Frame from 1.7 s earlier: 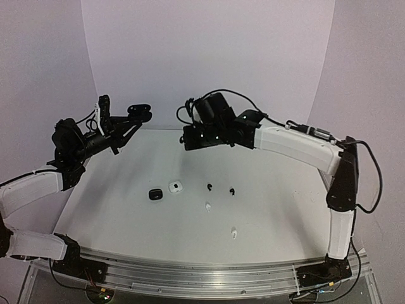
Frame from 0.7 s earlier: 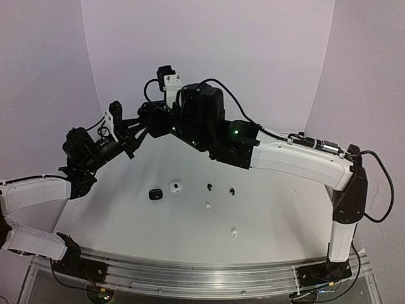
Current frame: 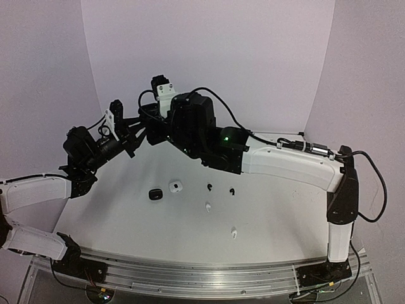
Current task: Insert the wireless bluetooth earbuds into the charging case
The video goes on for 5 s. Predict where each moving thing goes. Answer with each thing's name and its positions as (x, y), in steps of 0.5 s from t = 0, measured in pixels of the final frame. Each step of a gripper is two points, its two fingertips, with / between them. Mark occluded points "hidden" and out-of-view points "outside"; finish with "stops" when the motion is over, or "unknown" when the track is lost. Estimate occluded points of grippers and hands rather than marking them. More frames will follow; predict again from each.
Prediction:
black oval charging case: (150, 115) (150, 116) (152, 119) (153, 119) (156, 120) (163, 129) (167, 138) (167, 139) (164, 133) (160, 126) (158, 121)
robot's left gripper: (147, 119)/(151, 122) (147, 120)/(151, 123) (149, 122)/(152, 126) (150, 124)/(154, 127) (151, 123)/(155, 126) (159, 135)/(161, 140) (164, 140)/(165, 146) (164, 141)/(165, 146) (159, 133)/(159, 135) (157, 126)/(157, 129) (157, 126)/(157, 128)
robot's right gripper: (148, 113)/(149, 113) (149, 115)/(149, 115) (148, 118)/(152, 116) (147, 120)/(153, 117) (147, 112)/(158, 106) (175, 93)/(179, 92) (170, 121)/(170, 121) (173, 133)/(178, 131) (180, 120)/(195, 116) (166, 125)/(170, 123) (162, 127)/(164, 126)

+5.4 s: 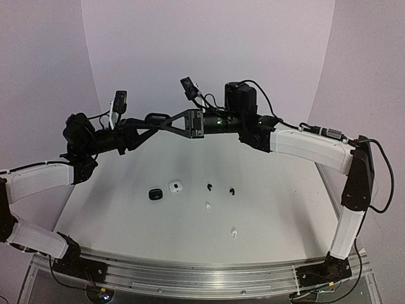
black oval charging case: (158, 120) (179, 131) (230, 156) (260, 171) stops
robot's left gripper: (157, 126)/(157, 128) (152, 126)/(159, 133) (147, 130)/(156, 137) (147, 132)/(156, 139) (148, 133)/(157, 139) (148, 133)/(157, 140) (149, 134)/(158, 143) (147, 156)/(155, 171) (166, 170)/(167, 186) (172, 178)/(172, 192) (172, 180)/(174, 192)
robot's right gripper: (161, 126)/(163, 126) (202, 128)/(203, 129) (259, 163)/(262, 166) (262, 170)/(264, 172) (263, 170)/(267, 174) (263, 166)/(271, 173) (266, 164)/(279, 170) (249, 142)/(268, 142) (219, 145)/(238, 140) (218, 150)/(237, 145) (217, 149)/(236, 144)

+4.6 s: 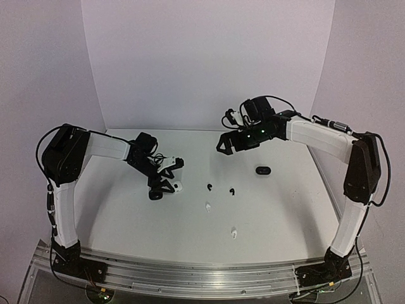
white charging case: (175, 187) (176, 187) (176, 187) (176, 181) (175, 161) (174, 151) (174, 149) (174, 137) (170, 104) stops
robot's left gripper: (172, 178)/(173, 192) (172, 180)/(174, 192) (174, 184)/(175, 193) (174, 184)/(175, 192) (174, 150)/(172, 162) (174, 145)/(172, 158) (173, 145)/(171, 159) (165, 123)/(162, 146) (166, 110)/(162, 120) (164, 109)/(160, 118) (166, 107)/(162, 116)
robot's right gripper: (218, 149)/(237, 144) (217, 149)/(236, 144) (217, 149)/(236, 144) (215, 148)/(234, 145) (195, 142)/(211, 142) (174, 153)/(183, 153) (175, 154)/(176, 154) (182, 129)/(184, 128) (170, 109)/(172, 106) stops

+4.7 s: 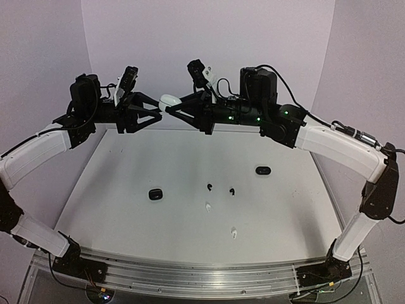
white charging case: (170, 104) (170, 106) (169, 108) (169, 111) (170, 117) (170, 121) (170, 124) (171, 127) stops
robot's left gripper: (164, 107)/(161, 117) (167, 107)/(163, 116) (166, 110)/(164, 115) (167, 113)/(166, 118) (167, 118)/(165, 124) (167, 123)/(165, 129) (166, 126)/(165, 132) (168, 130)/(166, 134) stops
robot's right gripper: (170, 110)/(172, 107) (170, 111)/(172, 108) (168, 114)/(169, 111) (165, 119)/(173, 107) (166, 121)/(177, 108) (169, 122)/(179, 112) (176, 113)/(186, 105) (181, 107)/(191, 103) (191, 103)/(202, 103) (172, 128)/(182, 120) (172, 132)/(182, 124)

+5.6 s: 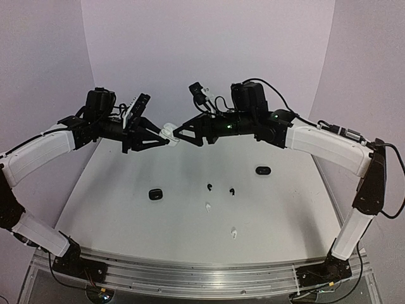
white charging case: (170, 134) (171, 133) (172, 131) (173, 132) (167, 143) (149, 150) (140, 161) stops
robot's left gripper: (166, 137)/(165, 142) (167, 136)/(165, 141) (167, 134)/(166, 137) (168, 136)/(167, 138) (162, 149)/(163, 152) (142, 158)/(145, 162) (137, 168)/(140, 172) (131, 164)/(135, 169) (133, 168)/(136, 172) stops
robot's right gripper: (175, 133)/(185, 127) (178, 128)/(187, 123) (177, 125)/(186, 120) (175, 121)/(184, 117) (225, 124)/(238, 130) (233, 175)/(251, 179) (229, 228)/(245, 226) (228, 234)/(241, 231) (228, 233)/(238, 232) (231, 233)/(237, 232) (225, 225)/(228, 225)

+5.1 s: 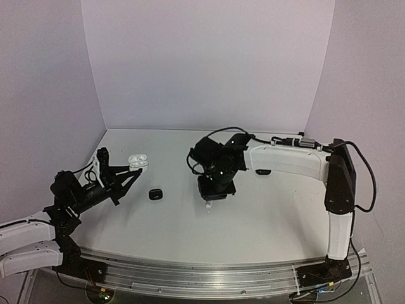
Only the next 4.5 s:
white charging case: (138, 163) (135, 156) (132, 150) (132, 151) (132, 152) (132, 152) (133, 154) stops
robot's left gripper: (134, 168)/(137, 172) (132, 161)/(136, 165) (129, 154)/(133, 158) (129, 154)/(133, 159) (129, 155)/(133, 159) (130, 156)/(133, 160) (130, 157)/(134, 161) stops
robot's right gripper: (207, 199)/(210, 198) (154, 133)/(157, 133) (132, 135)/(135, 133) (130, 144)/(132, 142) (134, 146)/(136, 144) (137, 144)/(139, 142) (138, 146)/(140, 144) (138, 148)/(140, 146) stops

